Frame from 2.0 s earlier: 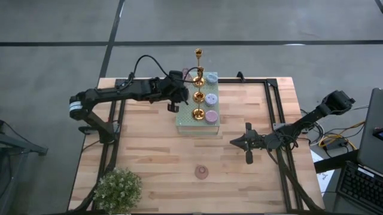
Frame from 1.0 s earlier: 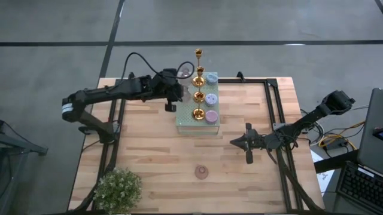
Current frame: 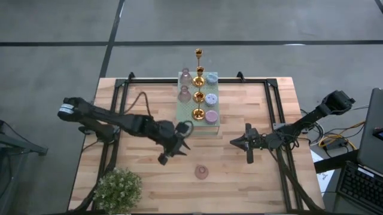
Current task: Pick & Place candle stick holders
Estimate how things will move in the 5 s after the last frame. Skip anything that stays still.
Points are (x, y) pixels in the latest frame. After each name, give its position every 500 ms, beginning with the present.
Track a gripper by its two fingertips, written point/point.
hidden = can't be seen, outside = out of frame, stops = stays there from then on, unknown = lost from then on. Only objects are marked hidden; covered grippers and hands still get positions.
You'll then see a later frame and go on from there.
pink glass candle holder: (202, 172) (202, 172) (202, 172) (201, 169) (201, 167) (195, 157) (186, 140) (185, 123) (185, 109) stops
robot's left gripper: (191, 149)/(188, 154) (200, 161)/(197, 166) (204, 171)/(200, 175) (203, 168)/(199, 172) (202, 166)/(201, 168) (197, 161)/(196, 162) (185, 140)/(185, 141) (180, 109)/(180, 110) (181, 107)/(181, 107) stops

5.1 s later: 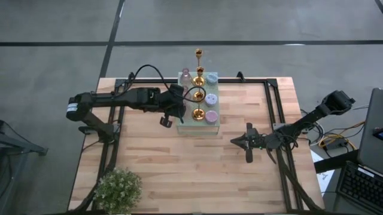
robot's left gripper: (182, 106)/(182, 107) (183, 105)/(182, 108) (185, 105)/(184, 108) (185, 105)/(184, 108) (184, 101)/(183, 108) (172, 110)/(172, 112) (168, 125)/(168, 125) (164, 128)/(164, 128) (163, 129)/(163, 129) (156, 125)/(156, 125) (150, 126)/(150, 126)
robot's right gripper: (230, 141)/(230, 141) (230, 141)/(230, 141) (230, 141)/(230, 141) (230, 141)/(230, 141) (230, 141)/(230, 141) (230, 141)/(230, 141) (230, 139)/(230, 139) (237, 138)/(237, 138) (243, 133)/(243, 133) stops

